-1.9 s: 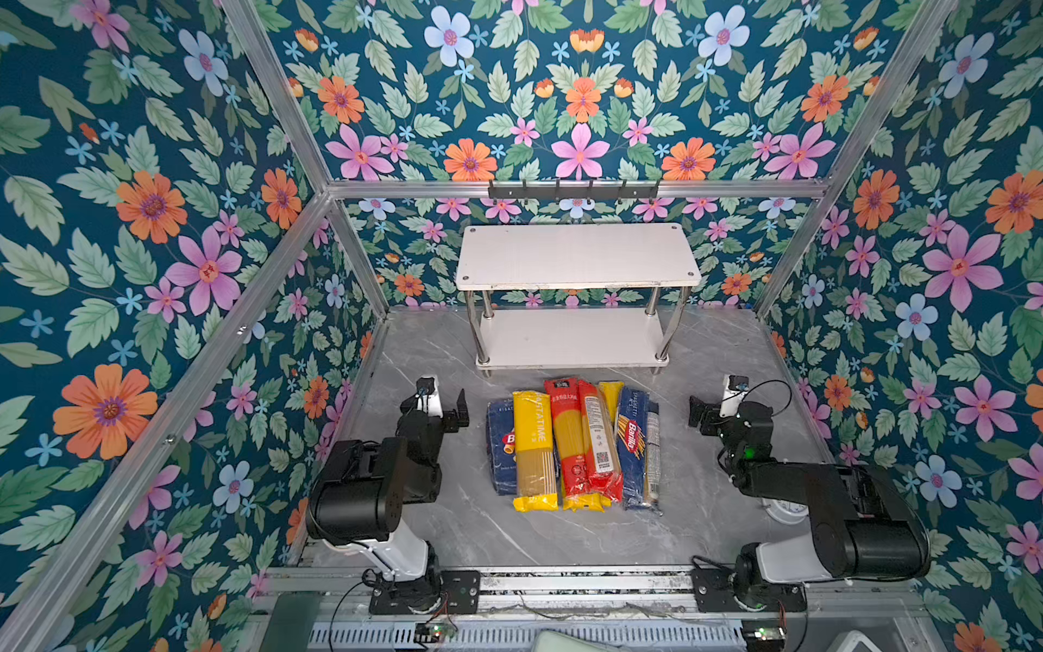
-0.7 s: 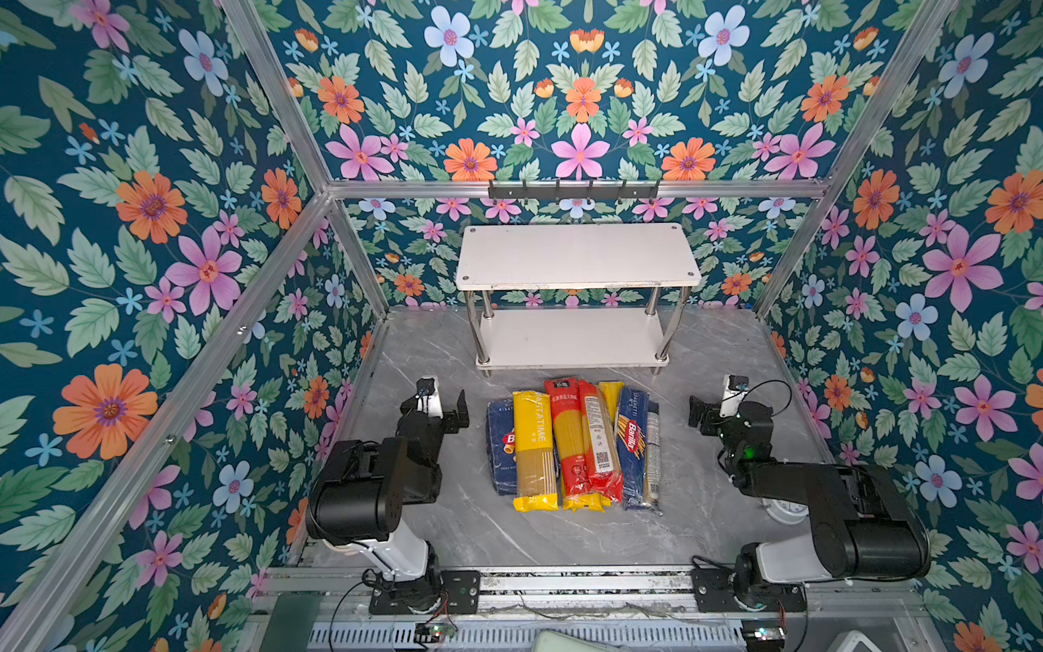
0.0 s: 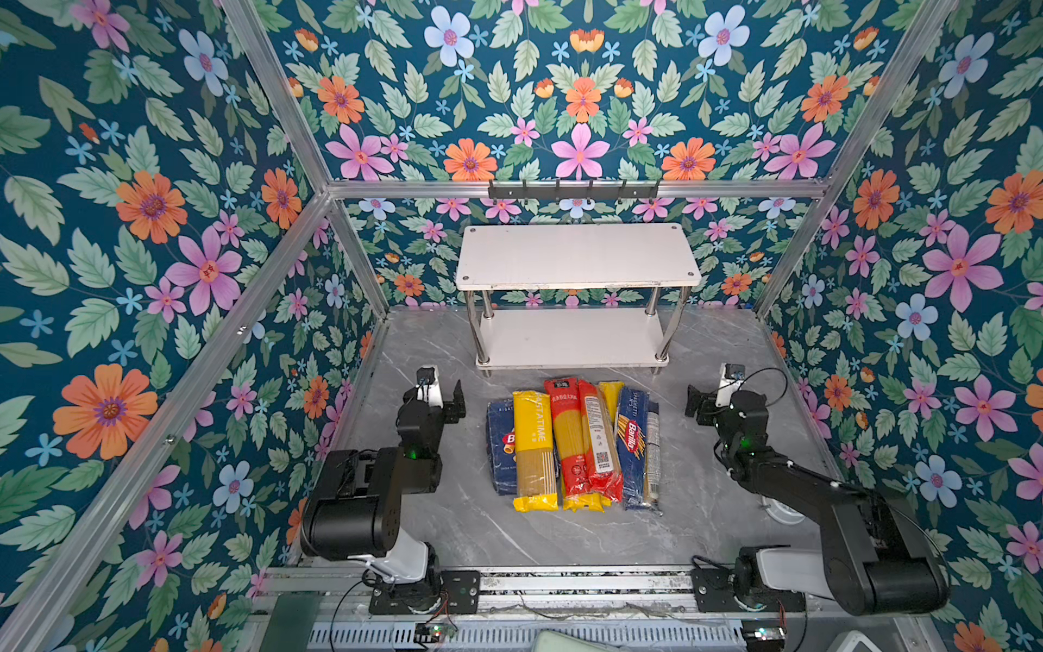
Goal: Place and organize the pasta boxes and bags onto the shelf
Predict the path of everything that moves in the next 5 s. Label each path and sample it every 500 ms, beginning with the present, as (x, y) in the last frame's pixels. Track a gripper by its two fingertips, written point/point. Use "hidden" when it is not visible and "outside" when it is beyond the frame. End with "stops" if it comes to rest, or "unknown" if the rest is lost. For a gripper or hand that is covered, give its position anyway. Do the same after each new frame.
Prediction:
red spaghetti bag with white label: (598, 440) (598, 440) (598, 440) (598, 440) (598, 440) (598, 442) (603, 443) (612, 435) (635, 425) (667, 415) (682, 347)
robot's left gripper: (421, 383)/(455, 382) (416, 360)/(456, 354) (450, 372)/(490, 368) (448, 386)/(494, 380) (457, 391)/(503, 386) (460, 393)/(507, 391) (449, 400)/(497, 398) (463, 383)/(510, 384) (488, 374)/(533, 380) (543, 385)/(586, 397) (572, 372)/(613, 391)
robot's right gripper: (691, 389)/(732, 393) (708, 393)/(750, 411) (699, 410)/(742, 428) (641, 435)/(686, 436) (598, 448)/(636, 447) (583, 463)/(614, 463) (591, 467)/(604, 468) (603, 466)/(613, 466) (632, 434)/(642, 435) (661, 447)/(672, 448) (675, 384)/(686, 386)

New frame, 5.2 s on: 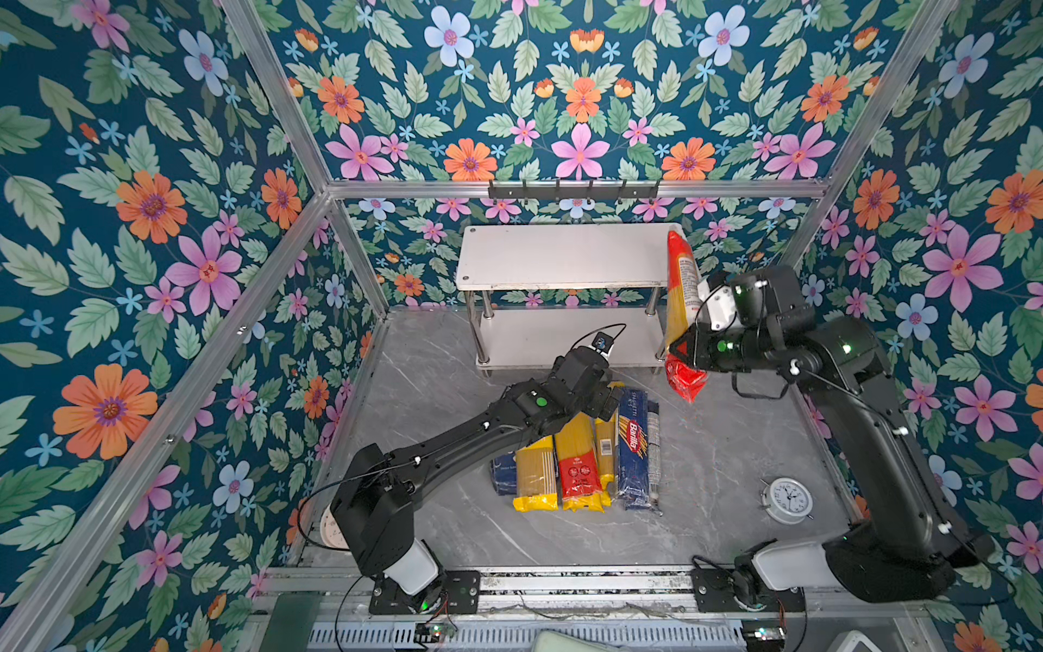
red spaghetti bag with white label: (684, 315) (675, 243) (664, 246) stops
robot's left gripper: (574, 367)/(614, 389) (547, 351)/(585, 367) (544, 348)/(581, 363) (544, 346)/(581, 360) (543, 348)/(580, 359) (541, 362)/(579, 372) (526, 400)/(569, 408) (496, 444)/(542, 445) (464, 463)/(510, 454) (466, 441)/(514, 437) (468, 419)/(518, 421)
robot's right gripper: (673, 348)/(684, 349) (662, 272)/(672, 274) (656, 265)/(667, 266) (655, 252)/(690, 257) (669, 267)/(707, 274) (678, 318)/(720, 325) (651, 408)/(692, 411) (636, 468)/(676, 473) (577, 456)/(616, 455) (562, 465)/(600, 463) (557, 475)/(593, 472)

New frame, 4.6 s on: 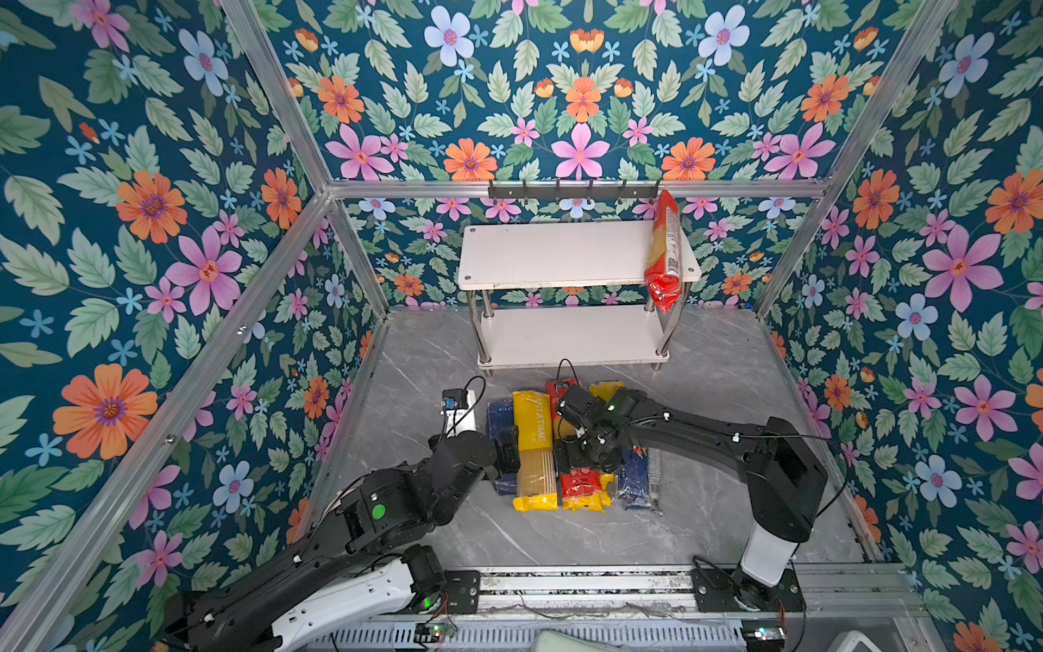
red spaghetti bag with clear window: (570, 437) (572, 436) (575, 436) (578, 435) (586, 417) (595, 387) (621, 359) (614, 316) (607, 274) (600, 231) (624, 223)
robot's left gripper: (469, 433)/(517, 430) (471, 418)/(521, 421) (476, 411)/(526, 416) (473, 405)/(522, 407) (477, 394)/(525, 394) (484, 381)/(531, 381) (504, 365)/(549, 365) (522, 359)/(566, 360) (534, 328)/(575, 335) (534, 317)/(573, 326) (533, 315)/(572, 323)
robot's right gripper: (561, 469)/(599, 466) (559, 475)/(591, 472) (569, 474)/(579, 474) (578, 475)/(589, 475) (585, 461)/(596, 460) (599, 439)/(610, 437) (623, 410)/(634, 408) (629, 364)/(639, 363) (591, 306)/(601, 304) (601, 284)/(612, 282) (619, 274)/(630, 273)

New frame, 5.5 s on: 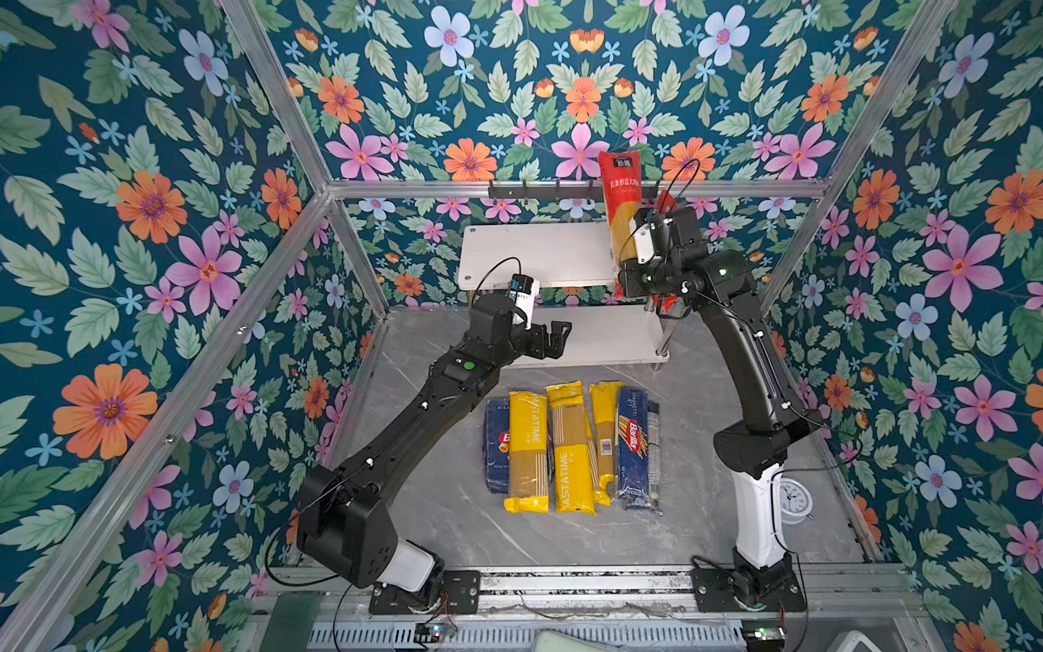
red spaghetti bag with clear window: (627, 227) (620, 244) (614, 258) stops
robot's left gripper: (531, 316)/(569, 325) (525, 319)/(564, 327) (516, 330)/(555, 337) (495, 363)/(535, 365) (483, 420)/(521, 415) (511, 483)/(553, 483) (515, 486)/(561, 485) (499, 485)/(544, 483) (508, 486)/(553, 484) (509, 487)/(551, 486) (523, 486)/(541, 486)
robot's right gripper: (622, 275)/(635, 273) (612, 264)/(646, 262) (616, 260)/(653, 257) (605, 298)/(642, 292) (618, 368)/(664, 363) (637, 418)/(684, 412) (656, 436)/(703, 431) (648, 438)/(695, 434) (643, 444)/(689, 439) (647, 446)/(694, 441) (655, 450)/(702, 444)

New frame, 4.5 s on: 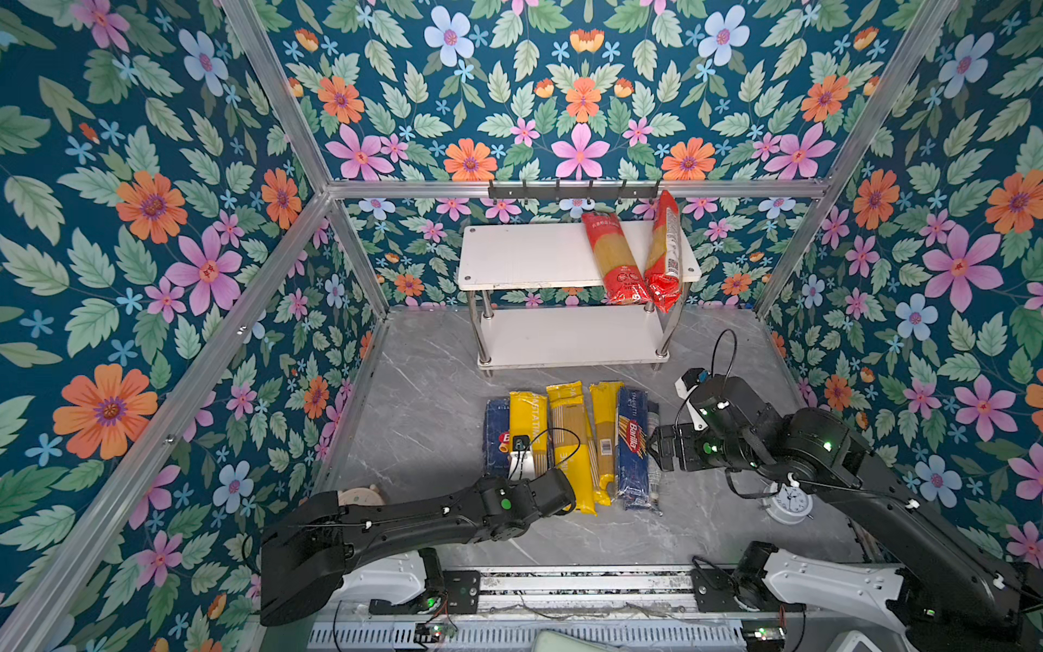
yellow spaghetti bag with white lettering: (528, 452) (532, 451) (535, 448) (540, 433) (552, 389) (561, 322) (562, 261) (565, 241) (567, 234) (572, 243) (575, 253)
robot's left gripper: (509, 487)/(551, 486) (523, 486)/(541, 486) (529, 483)/(543, 483) (529, 468)/(544, 468) (537, 429)/(553, 431) (549, 363)/(567, 364) (551, 300)/(568, 300) (559, 274)/(574, 272) (565, 267)/(579, 263) (565, 270)/(582, 264) (565, 251)/(595, 240)
robot's right gripper: (647, 446)/(694, 441) (655, 450)/(702, 444) (659, 449)/(707, 442) (656, 442)/(702, 434) (649, 432)/(696, 425) (652, 413)/(698, 407) (659, 397)/(707, 392) (668, 368)/(717, 370) (665, 361)/(712, 364) (668, 360)/(714, 364) (674, 359)/(720, 365)

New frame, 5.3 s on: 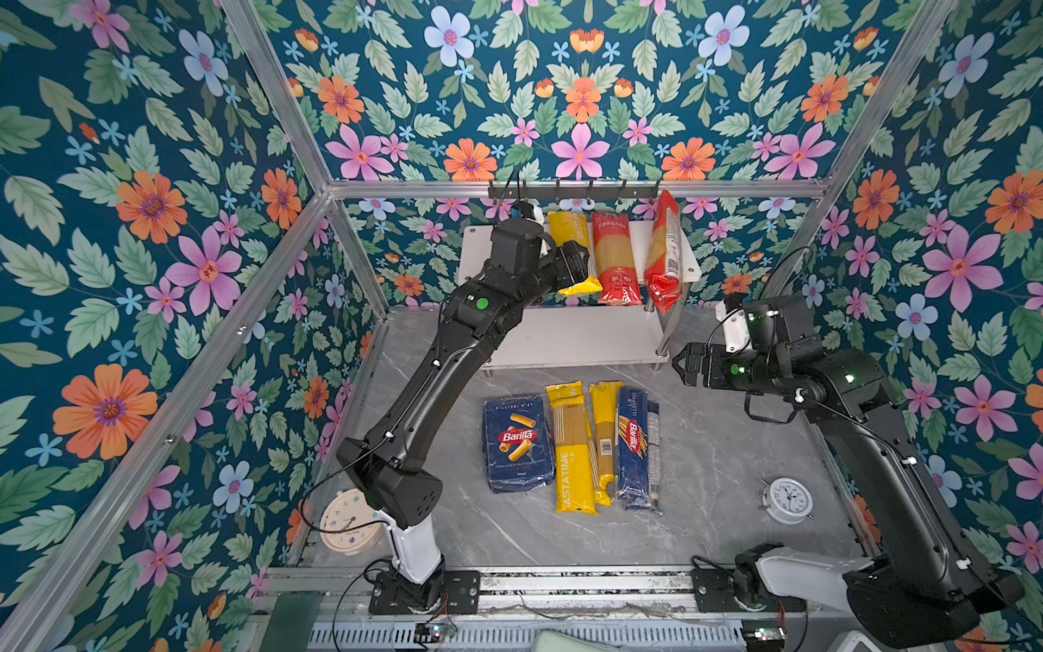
yellow spaghetti bag: (570, 448) (570, 448) (570, 448) (570, 448) (570, 448) (570, 448) (570, 448) (577, 445) (577, 445) (574, 427) (551, 378)
robot's left gripper: (553, 262)/(587, 251) (533, 328)/(578, 318) (542, 414)/(587, 407) (546, 469)/(590, 464) (561, 488)/(604, 485) (554, 494)/(596, 491) (559, 489)/(599, 486) (576, 481)/(588, 479) (567, 487)/(582, 486) (561, 460)/(577, 460) (540, 420)/(559, 420)
robot's right gripper: (675, 362)/(722, 367) (681, 388)/(726, 396) (689, 424)/(733, 435) (684, 445)/(729, 456) (681, 442)/(727, 455) (672, 437)/(717, 449) (664, 442)/(707, 452) (664, 444)/(706, 453) (654, 443)/(694, 452) (636, 436)/(673, 445) (620, 423)/(654, 430)

